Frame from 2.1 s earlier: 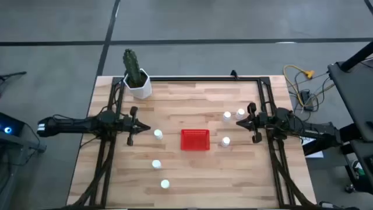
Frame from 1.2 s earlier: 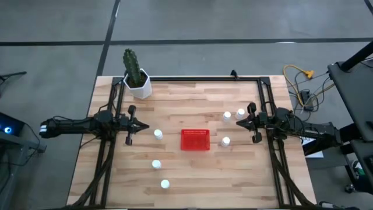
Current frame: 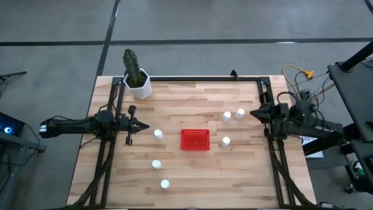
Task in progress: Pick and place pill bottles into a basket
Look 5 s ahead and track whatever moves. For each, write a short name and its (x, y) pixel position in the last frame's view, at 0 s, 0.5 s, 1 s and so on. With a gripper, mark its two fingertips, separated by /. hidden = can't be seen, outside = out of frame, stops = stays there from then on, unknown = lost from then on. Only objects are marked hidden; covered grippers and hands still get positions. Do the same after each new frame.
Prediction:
robot's right gripper: (250, 112)/(250, 112) (248, 104)/(248, 104) (238, 104)/(238, 104) (238, 106)/(238, 106) (237, 115)/(237, 115) (234, 130)/(234, 130) (232, 134)/(232, 134) (231, 133)/(231, 133) (228, 135)/(228, 135) stops

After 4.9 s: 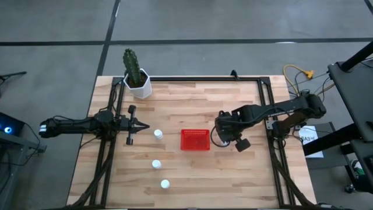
robot's right gripper: (228, 137)/(228, 137) (228, 138)/(228, 138) (227, 139)/(227, 139) (227, 140)/(226, 138) (227, 142)/(225, 136) (228, 143)/(224, 135) (229, 144)/(224, 136) (227, 145)/(223, 137) (227, 146)/(222, 138) stops

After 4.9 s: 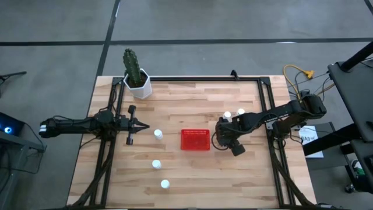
robot's right gripper: (225, 145)/(223, 140) (219, 143)/(216, 138) (212, 139)/(209, 134) (205, 138)/(202, 133) (202, 139)/(199, 135) (203, 138)/(200, 134) (204, 138)/(201, 134) (204, 139)/(201, 133) (206, 134)/(203, 128) stops

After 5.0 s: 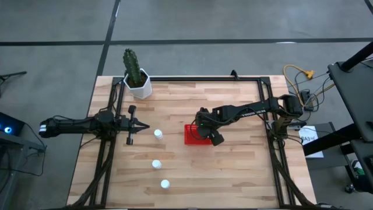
robot's right gripper: (206, 134)/(202, 128) (204, 133)/(201, 126) (205, 130)/(202, 123) (205, 132)/(202, 125) (208, 132)/(204, 125) (217, 122)/(214, 115) (222, 119)/(220, 112) (226, 119)/(224, 112) stops

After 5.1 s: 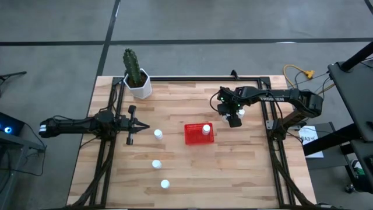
white pill bottle: (227, 117) (226, 117) (225, 117) (224, 114) hidden hidden (209, 136) (208, 137) (207, 137) hidden hidden
robot's right gripper: (226, 119)/(224, 112) (226, 120)/(224, 113) (225, 118)/(224, 114) (224, 118)/(223, 114) (218, 125)/(216, 121) (214, 134)/(211, 129) (209, 139)/(207, 134) (208, 140)/(206, 135) stops

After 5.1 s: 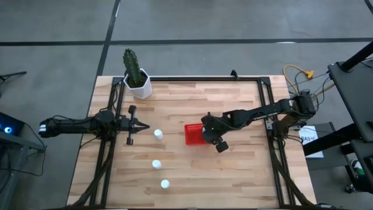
robot's right gripper: (206, 142)/(204, 137) (206, 142)/(204, 137) (208, 142)/(205, 137) (208, 142)/(205, 137) (209, 139)/(207, 134) (224, 126)/(223, 119) (233, 117)/(232, 108) (238, 117)/(237, 107) stops

